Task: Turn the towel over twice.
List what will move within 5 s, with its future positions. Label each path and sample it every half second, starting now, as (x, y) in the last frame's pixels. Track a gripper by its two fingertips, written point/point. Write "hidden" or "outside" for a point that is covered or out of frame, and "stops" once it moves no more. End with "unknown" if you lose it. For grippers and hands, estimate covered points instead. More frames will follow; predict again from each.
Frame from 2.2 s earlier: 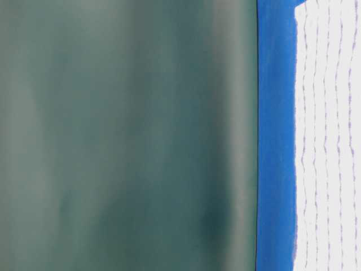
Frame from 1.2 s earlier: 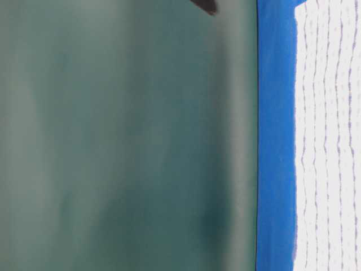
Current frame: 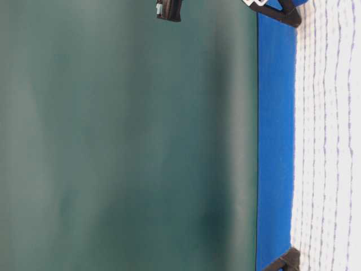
white towel with blue stripes: (336, 138) (328, 137) (259, 136) (190, 137) (194, 141) (249, 142) (307, 142) (329, 142) stops
left gripper: (300, 252)/(294, 248) (292, 258)/(287, 254) (182, 236)/(178, 233) (108, 236)/(104, 233) (126, 240)/(122, 237) outside outside outside outside outside outside
right gripper: (297, 27)/(301, 22) (275, 30)/(279, 25) (183, 28)/(187, 24) (111, 26)/(114, 22) (120, 21)/(124, 17) outside outside outside outside outside outside

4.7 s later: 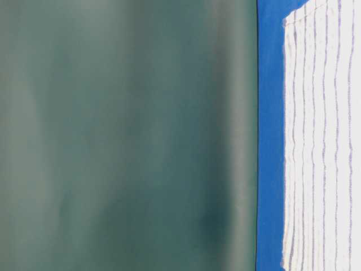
white towel with blue stripes: (331, 142) (331, 142) (331, 142) (331, 142) (331, 142) (331, 142) (331, 142) (331, 142) (299, 141) (259, 138) (178, 136)
left gripper: outside outside outside outside outside (261, 254)/(256, 250) (270, 252)/(265, 248) (286, 249)/(281, 245) (236, 243)/(232, 240) (168, 236)/(164, 233) (88, 244)/(83, 241)
right gripper: outside outside outside outside (211, 18)/(215, 13) (245, 27)/(250, 22) (275, 34)/(280, 29) (286, 34)/(290, 29) (239, 32)/(243, 27) (176, 29)/(180, 25) (96, 16)/(100, 13)

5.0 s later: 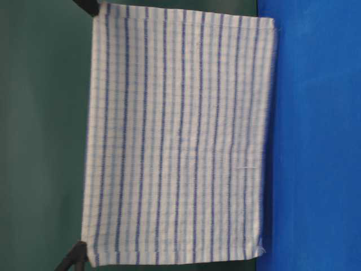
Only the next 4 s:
white towel with blue stripes: (177, 135) (191, 142) (254, 142) (286, 142) (319, 141) (333, 141) stops
left gripper: (87, 244)/(82, 241) (99, 247)/(95, 244) outside outside outside outside outside outside outside
right gripper: (95, 16)/(99, 12) (104, 15)/(108, 10) outside outside outside outside outside outside outside

